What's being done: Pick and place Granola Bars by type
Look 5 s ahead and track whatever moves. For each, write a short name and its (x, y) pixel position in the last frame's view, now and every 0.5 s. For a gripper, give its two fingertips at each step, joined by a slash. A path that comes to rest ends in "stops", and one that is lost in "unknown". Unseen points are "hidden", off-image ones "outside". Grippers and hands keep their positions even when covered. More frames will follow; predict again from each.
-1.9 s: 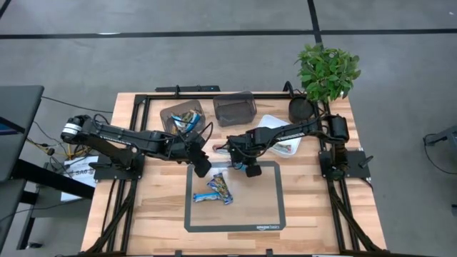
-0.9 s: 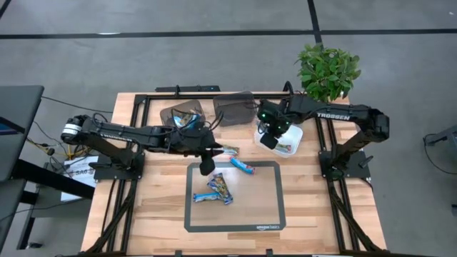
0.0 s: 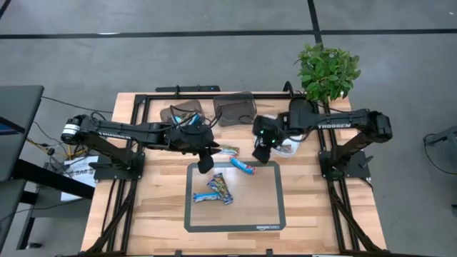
blue and red granola bar: (243, 166) (243, 166) (243, 166) (243, 166) (251, 150) (261, 131) (276, 132) (283, 136) stops
robot's left gripper: (219, 147)/(221, 151) (212, 153)/(213, 157) (211, 155)/(213, 159) (211, 155)/(212, 159) (211, 155)/(213, 159) (223, 145)/(225, 150) (228, 142)/(228, 146) (225, 142)/(226, 146) (205, 137)/(208, 139) (202, 139)/(205, 142) (201, 140)/(204, 143)
robot's right gripper: (257, 152)/(262, 144) (250, 178)/(252, 170) (247, 172)/(249, 164) (245, 172)/(247, 167) (245, 168)/(245, 168) (264, 134)/(264, 133) (279, 135)/(280, 134) (254, 140)/(258, 133) (240, 150)/(241, 142) (233, 152)/(233, 145) (230, 156)/(230, 149)

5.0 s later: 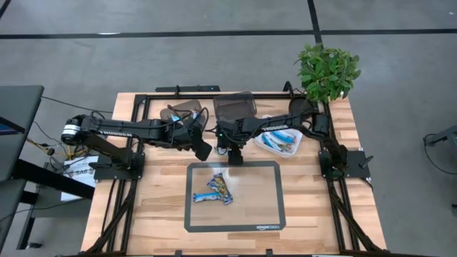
tan and red granola bar: (226, 149) (232, 138) (238, 126) (262, 128) (275, 134) (277, 138) stops
robot's left gripper: (201, 140)/(204, 143) (201, 142)/(204, 144) (202, 140)/(203, 143) (223, 141)/(224, 145) (226, 139)/(227, 144) (224, 141)/(225, 145) (214, 151)/(215, 155) (201, 168)/(202, 172) (191, 180)/(191, 184) (188, 183)/(188, 187) (188, 183)/(188, 187)
robot's right gripper: (230, 156)/(230, 149) (232, 152)/(232, 151) (238, 135)/(238, 134) (272, 126)/(273, 125) (276, 137)/(279, 135) (262, 136)/(268, 130) (254, 149)/(256, 141) (246, 177)/(248, 169) (228, 198)/(231, 191) (221, 190)/(224, 184) (223, 194)/(226, 188)

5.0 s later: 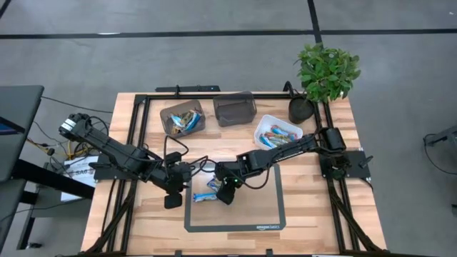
blue granola bar: (207, 196) (207, 196) (207, 196) (207, 196) (207, 196) (207, 196) (207, 196) (207, 196) (214, 164) (221, 131) (228, 99)
dark blue nut granola bar: (218, 188) (218, 188) (218, 188) (218, 188) (218, 188) (218, 188) (218, 188) (218, 188) (220, 186) (223, 184) (225, 181)
blue-backed nut granola bar: (224, 188) (224, 188) (224, 188) (224, 188) (224, 188) (224, 188) (224, 188) (224, 188) (227, 186) (230, 185) (233, 183)
robot's left gripper: (188, 183)/(188, 187) (184, 185)/(184, 190) (183, 180)/(183, 185) (187, 180)/(187, 185) (205, 185)/(205, 190) (210, 192)/(211, 198) (205, 193)/(206, 203) (205, 199)/(206, 202) (216, 184)/(216, 186) (218, 130)/(220, 131) (229, 105)/(229, 106)
robot's right gripper: (223, 194)/(226, 188) (223, 193)/(225, 188) (221, 193)/(224, 188) (224, 190)/(225, 183) (261, 196)/(259, 189) (282, 191)/(280, 184) (282, 188)/(280, 181) (282, 188)/(281, 180) (280, 172)/(280, 165) (274, 136)/(277, 130) (272, 120)/(277, 115)

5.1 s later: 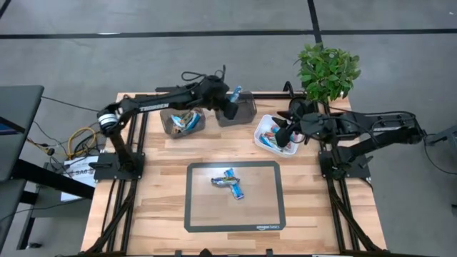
blue granola bar: (233, 97) (229, 109) stops
dark blue nut granola bar: (225, 181) (225, 181) (225, 181) (225, 181) (225, 181) (226, 175) (228, 163) (231, 150) (233, 121) (231, 105) (229, 116)
robot's left gripper: (232, 103)/(233, 104) (230, 98)/(233, 101) (219, 143)/(220, 147) (223, 173)/(223, 178) (220, 179)/(220, 183) (221, 179)/(221, 182) (220, 181)/(220, 181) (222, 169)/(222, 169) (230, 120)/(230, 120) (227, 101)/(228, 102) (234, 126)/(236, 129)
robot's right gripper: (273, 118)/(277, 113) (272, 118)/(276, 113) (270, 124)/(273, 119) (269, 153)/(269, 146) (270, 160)/(269, 153) (269, 159)/(268, 152) (268, 159)/(268, 152) (268, 158)/(267, 152) (267, 155)/(267, 149) (265, 137)/(266, 131) (264, 138)/(265, 132)

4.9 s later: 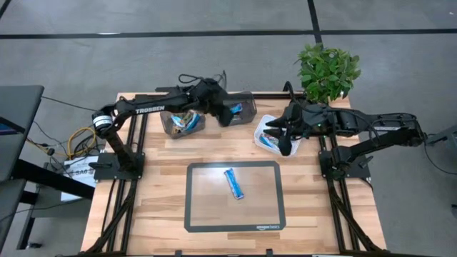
blue-backed nut granola bar: (233, 183) (233, 183) (233, 183) (233, 183) (234, 184) (236, 184) (245, 172) (259, 128) (234, 99) (235, 114) (235, 114)
robot's left gripper: (232, 111)/(235, 114) (227, 163)/(228, 166) (230, 168)/(229, 172) (236, 172)/(233, 179) (234, 178)/(229, 185) (236, 181)/(231, 187) (239, 180)/(238, 182) (248, 134)/(248, 136) (231, 102)/(232, 104) (229, 99)/(232, 103) (245, 112)/(248, 117)
robot's right gripper: (264, 130)/(266, 125) (272, 156)/(271, 151) (273, 173)/(272, 167) (275, 168)/(274, 162) (279, 162)/(278, 156) (279, 162)/(278, 156) (278, 160)/(277, 154) (274, 136)/(277, 130) (275, 132)/(278, 126) (276, 121)/(280, 117) (279, 147)/(279, 140)

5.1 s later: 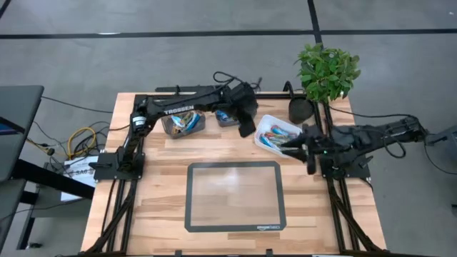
robot's left gripper: (251, 116)/(253, 122) (260, 125)/(262, 131) (258, 125)/(260, 131) (259, 129)/(260, 136) (255, 142)/(257, 149) (256, 154)/(256, 161) (241, 178)/(240, 184) (201, 181)/(199, 187) (183, 182)/(179, 188) (181, 175)/(179, 180) (183, 170)/(181, 175)
robot's right gripper: (281, 151)/(281, 145) (296, 163)/(293, 157) (292, 163)/(289, 157) (287, 161)/(285, 155) (284, 166)/(282, 161) stops

